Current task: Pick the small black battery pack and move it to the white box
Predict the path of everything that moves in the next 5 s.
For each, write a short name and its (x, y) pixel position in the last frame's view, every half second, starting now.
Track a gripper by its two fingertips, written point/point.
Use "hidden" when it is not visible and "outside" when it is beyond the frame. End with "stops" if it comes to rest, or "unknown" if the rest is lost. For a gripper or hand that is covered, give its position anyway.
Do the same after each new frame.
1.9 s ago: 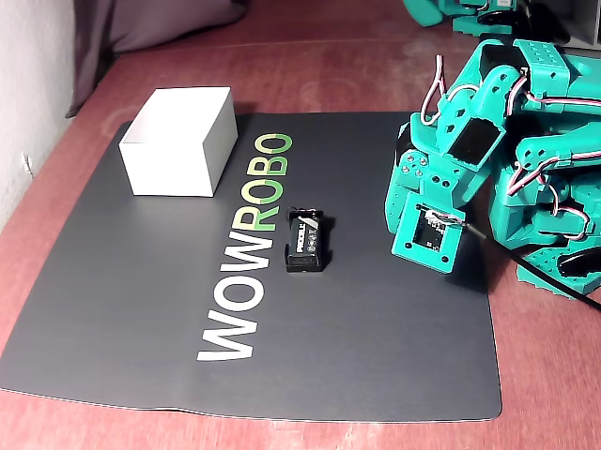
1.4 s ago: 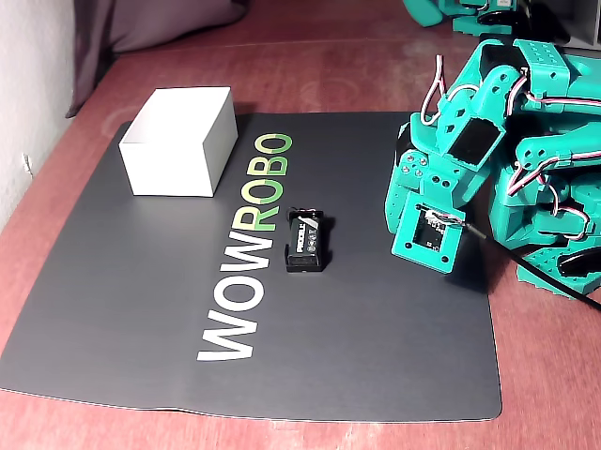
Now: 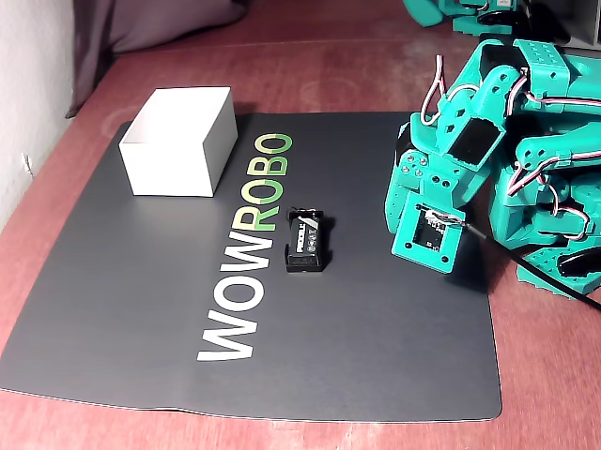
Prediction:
gripper: (384, 236)/(384, 236) (384, 236)/(384, 236) (384, 236)/(384, 236) (384, 237)/(385, 237) (376, 224)/(376, 223) (337, 203)/(337, 203) (345, 217)/(345, 216) (309, 209)/(309, 208) (310, 207)/(311, 199) (320, 226)/(320, 212) (306, 233)/(304, 215)

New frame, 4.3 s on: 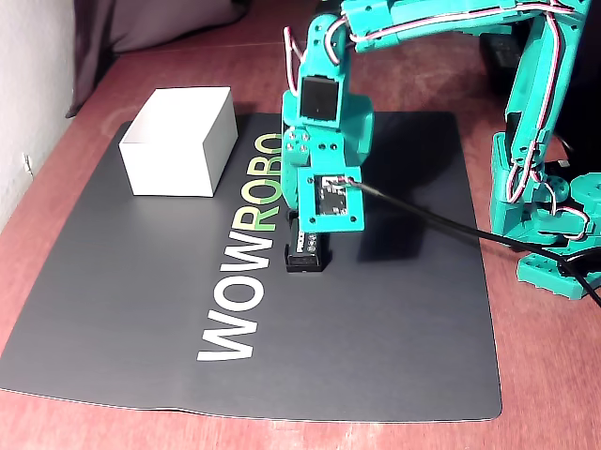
gripper: (314, 217)/(314, 203) (307, 230)/(306, 212) (305, 237)/(305, 219) (305, 234)/(308, 216) (313, 240)/(317, 222) (310, 249)/(311, 231) (315, 259)/(316, 241) stops

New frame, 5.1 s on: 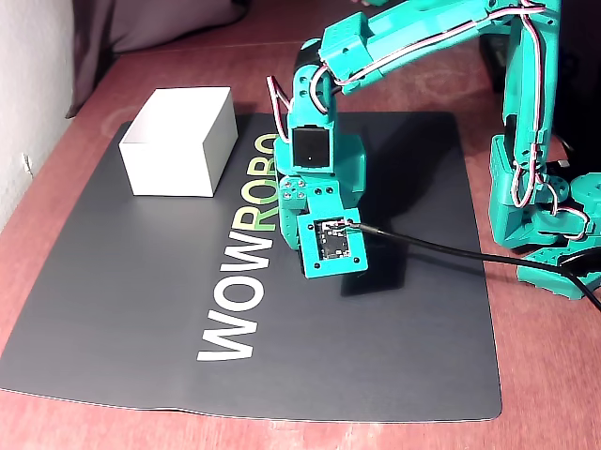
small black battery pack: hidden (300, 220) (221, 127) (188, 93) (186, 97) (183, 101) (190, 110) (176, 139) stops
gripper: (316, 255)/(315, 242) (295, 230)/(294, 217) (206, 130)/(210, 118) (162, 66)/(170, 56) (168, 81)/(175, 71) (178, 109)/(183, 98) (190, 124)/(195, 112) (191, 127)/(196, 112) (182, 114)/(188, 100) (167, 101)/(174, 87) (207, 109)/(212, 94)

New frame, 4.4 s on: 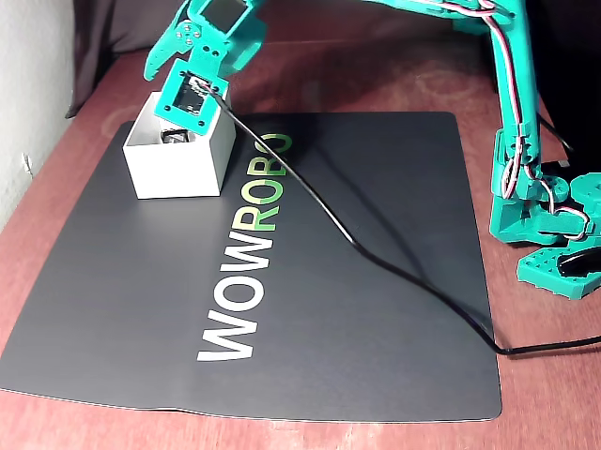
gripper: (166, 99)/(173, 84) (191, 105)/(197, 91) (254, 139)/(256, 122) (302, 178)/(301, 160) (318, 192)/(317, 174) (342, 205)/(341, 188) (364, 217)/(362, 200) (372, 223)/(370, 205) stops

